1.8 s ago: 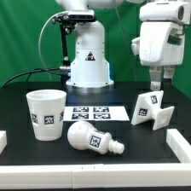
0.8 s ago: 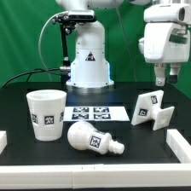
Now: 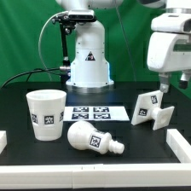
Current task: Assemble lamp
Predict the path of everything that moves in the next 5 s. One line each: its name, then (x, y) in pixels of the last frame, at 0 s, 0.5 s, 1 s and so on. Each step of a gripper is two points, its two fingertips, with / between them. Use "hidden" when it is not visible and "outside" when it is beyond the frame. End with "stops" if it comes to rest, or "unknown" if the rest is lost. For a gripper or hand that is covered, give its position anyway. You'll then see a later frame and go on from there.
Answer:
white lamp base: (152, 110) (152, 110) (152, 110) (152, 110) (152, 110) (152, 110) (152, 110) (151, 109) (151, 108) (152, 106) (156, 102)
gripper: (168, 92)/(182, 88) (167, 93)/(183, 90) (162, 98)/(180, 96) (158, 99)/(177, 97) (164, 102)/(183, 101) (164, 109)/(182, 108) (158, 112)/(176, 111) (153, 117)/(171, 116) (155, 117)/(171, 116) (157, 116)/(170, 115) (162, 100)/(183, 99)

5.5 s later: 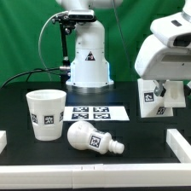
white lamp base: (160, 97) (158, 104) (157, 111) (153, 120) (155, 131) (158, 143) (161, 150) stops
gripper: (162, 95)/(184, 95) (149, 84)/(176, 81) (147, 88)/(174, 86) (143, 100)/(172, 99) (138, 116)/(167, 113) (149, 130)/(178, 127) (150, 137)/(179, 134) (145, 138)/(183, 133) (145, 138)/(183, 134) (141, 125)/(179, 122) (146, 110)/(173, 110)

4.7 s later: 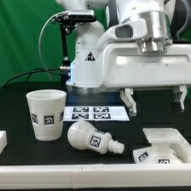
white lamp bulb: (93, 138) (93, 138) (93, 138) (93, 138) (93, 138) (93, 138) (93, 138) (96, 136) (98, 126) (100, 114) (109, 109)
gripper: (140, 113)/(174, 111) (147, 109)/(171, 110) (123, 110)/(141, 110) (125, 112)/(135, 112) (110, 122)/(127, 115) (98, 129)/(114, 121) (89, 146)/(106, 135) (91, 145)/(103, 138) (100, 131)/(104, 125) (102, 122)/(99, 117) (123, 115)/(109, 110)

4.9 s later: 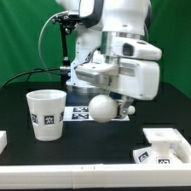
white lamp bulb: (109, 109) (109, 111) (116, 108) (121, 110) (123, 119) (125, 123) (126, 124) (128, 124) stops
gripper: (120, 115)/(107, 110) (122, 115)/(105, 111) (130, 109)/(111, 106) (131, 112)/(112, 109) (131, 122)/(113, 120) (133, 125)/(115, 123) (133, 125)/(115, 123) (138, 126)/(109, 122) (137, 126)/(108, 122) (137, 126)/(108, 122) (142, 111)/(112, 104)

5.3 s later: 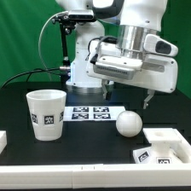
gripper: (139, 107)/(110, 100) (136, 107)/(119, 99) (128, 110)/(123, 103) (121, 107)/(142, 104) (119, 106)/(147, 105) (117, 106)/(149, 109) (113, 108)/(145, 109) (112, 108)/(144, 110) (114, 108)/(146, 111) (118, 114)/(150, 116) (117, 121)/(148, 121)

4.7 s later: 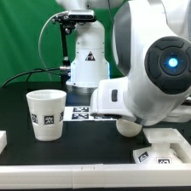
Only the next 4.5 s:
white lamp bulb: (129, 124) (130, 124) (131, 124) (134, 118) (141, 103) (148, 89) (156, 86) (164, 84) (163, 89) (162, 94)
gripper: (118, 118)/(149, 119) (117, 123)/(148, 123) (119, 123)/(144, 123) (121, 119)/(146, 119) (131, 99)/(158, 98) (133, 82)/(163, 80) (142, 72)/(174, 70) (146, 72)/(179, 70) (150, 77)/(182, 75) (146, 82)/(178, 80)

